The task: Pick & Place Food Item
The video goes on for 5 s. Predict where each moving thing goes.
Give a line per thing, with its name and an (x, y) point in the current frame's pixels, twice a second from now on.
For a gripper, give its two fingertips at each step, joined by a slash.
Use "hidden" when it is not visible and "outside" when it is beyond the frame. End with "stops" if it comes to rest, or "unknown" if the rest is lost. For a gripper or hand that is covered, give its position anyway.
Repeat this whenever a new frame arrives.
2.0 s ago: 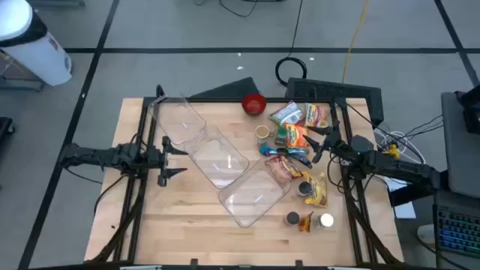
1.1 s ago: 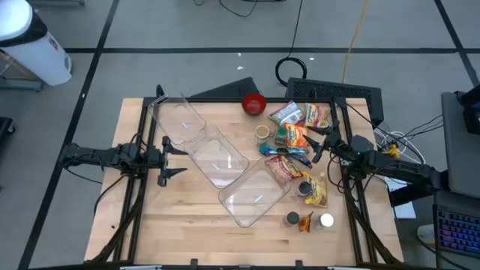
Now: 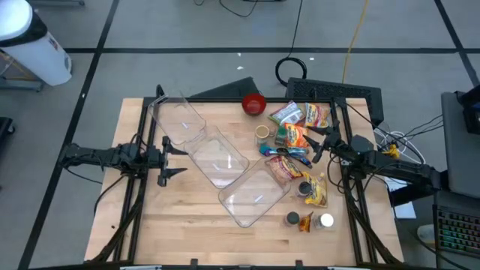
blue and white snack bag: (317, 116) (317, 116) (317, 116) (317, 116) (317, 116) (317, 116) (317, 116) (317, 116) (316, 116) (314, 116) (311, 107)
robot's right gripper: (301, 138)/(306, 131) (301, 138)/(306, 131) (301, 138)/(306, 131) (301, 138)/(306, 131) (302, 142)/(304, 134) (320, 134)/(319, 126) (298, 127)/(301, 121) (302, 118)/(314, 114) (307, 124)/(317, 122) (311, 121)/(312, 120) (316, 106)/(316, 106)

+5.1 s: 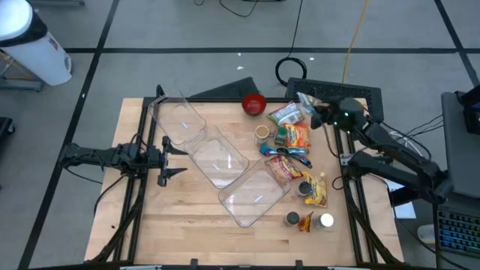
blue and white snack bag: (311, 105) (282, 124) (264, 144) (259, 150) (257, 151) (257, 152) (252, 153) (212, 135) (186, 116) (178, 113) (175, 114)
robot's left gripper: (189, 155)/(188, 169) (185, 150)/(183, 165) (185, 146)/(184, 161) (219, 140)/(221, 156) (244, 142)/(245, 158) (245, 148)/(245, 154) (242, 151)/(242, 152) (212, 126)/(212, 127) (177, 107)/(178, 108) (167, 104)/(168, 104) (162, 104)/(163, 104)
robot's right gripper: (314, 105)/(314, 105) (291, 125)/(291, 125) (272, 143)/(272, 143) (267, 146)/(267, 146) (267, 149)/(267, 149) (267, 149)/(267, 149) (268, 150)/(267, 147) (278, 146)/(275, 133) stops

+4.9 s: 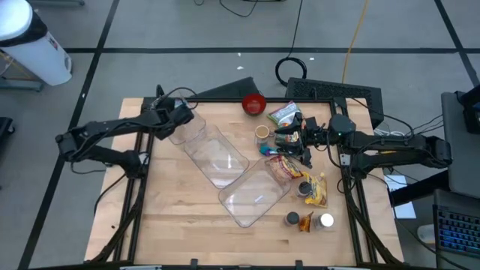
robot's left gripper: (163, 104)/(164, 104) (157, 105)/(161, 105) (148, 105)/(159, 106) (151, 104)/(160, 105) (206, 115)/(210, 122) (201, 120)/(204, 127) stops
robot's right gripper: (277, 143)/(275, 132) (276, 144)/(275, 133) (276, 144)/(275, 134) (276, 144)/(275, 134) (277, 144)/(275, 133) (286, 137)/(289, 128) (290, 148)/(293, 140) (293, 142)/(296, 136) (294, 138)/(295, 138) (301, 123)/(301, 123) (292, 118)/(292, 118)

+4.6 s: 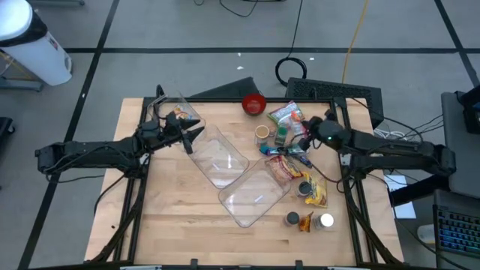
orange snack bag: (299, 126) (290, 137) (281, 148) (273, 158) (275, 159) (276, 160) (278, 161) (273, 155) (250, 132) (215, 113) (191, 110)
robot's left gripper: (201, 121)/(204, 127) (201, 119)/(206, 128) (228, 126)/(228, 141) (259, 142)/(255, 158) (275, 152)/(270, 168) (275, 143)/(273, 159) (275, 147)/(274, 157) (273, 150)/(273, 152) (247, 125)/(247, 126) (201, 102)/(202, 103) (176, 103)/(177, 104)
robot's right gripper: (302, 120)/(302, 120) (291, 122)/(291, 122) (283, 145)/(283, 145) (278, 153)/(278, 153) (276, 153)/(276, 153) (277, 153)/(277, 153) (276, 153)/(276, 153) (277, 151)/(276, 147) (287, 148)/(285, 138) stops

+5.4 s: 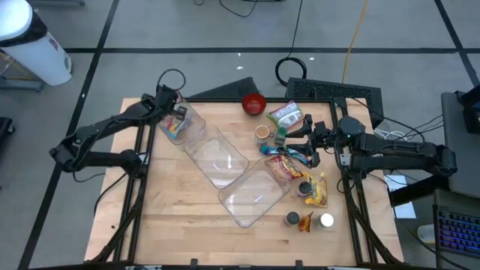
robot's left gripper: (168, 102)/(169, 103) (168, 105)/(169, 105) (165, 103)/(170, 104) (164, 100)/(171, 102) (174, 87)/(180, 89) (195, 100)/(198, 105) (201, 108)/(204, 114) (206, 113)/(208, 118) stops
robot's right gripper: (286, 145)/(285, 136) (286, 145)/(285, 136) (286, 145)/(285, 136) (286, 145)/(285, 136) (286, 145)/(285, 137) (286, 146)/(285, 138) (296, 180)/(289, 167) (313, 179)/(314, 169) (314, 186)/(317, 177) (311, 186)/(315, 178) (314, 184)/(315, 181)

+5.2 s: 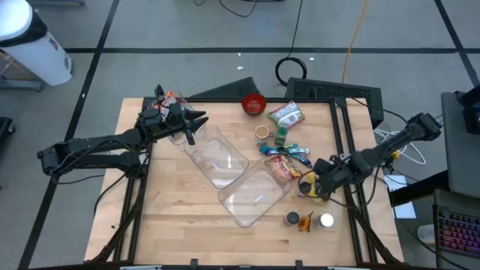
yellow snack bag: (315, 186) (320, 175) (303, 162) (286, 150) (282, 158) (292, 179) (288, 175) (286, 171) (286, 173) (267, 151) (247, 129)
robot's left gripper: (206, 113)/(209, 118) (206, 113)/(209, 118) (206, 111)/(208, 116) (210, 110)/(214, 121) (238, 120)/(237, 134) (265, 142)/(258, 157) (277, 157)/(268, 171) (276, 158)/(268, 171) (273, 164)/(271, 167) (261, 151)/(261, 151) (238, 123)/(238, 123)
robot's right gripper: (318, 180)/(318, 180) (325, 168)/(325, 168) (315, 134)/(315, 134) (302, 123)/(302, 123) (282, 155)/(282, 155) (296, 172)/(296, 172) (289, 167)/(289, 167) (286, 163)/(286, 163) (285, 163)/(285, 163) (284, 162)/(281, 156) (285, 167)/(279, 154)

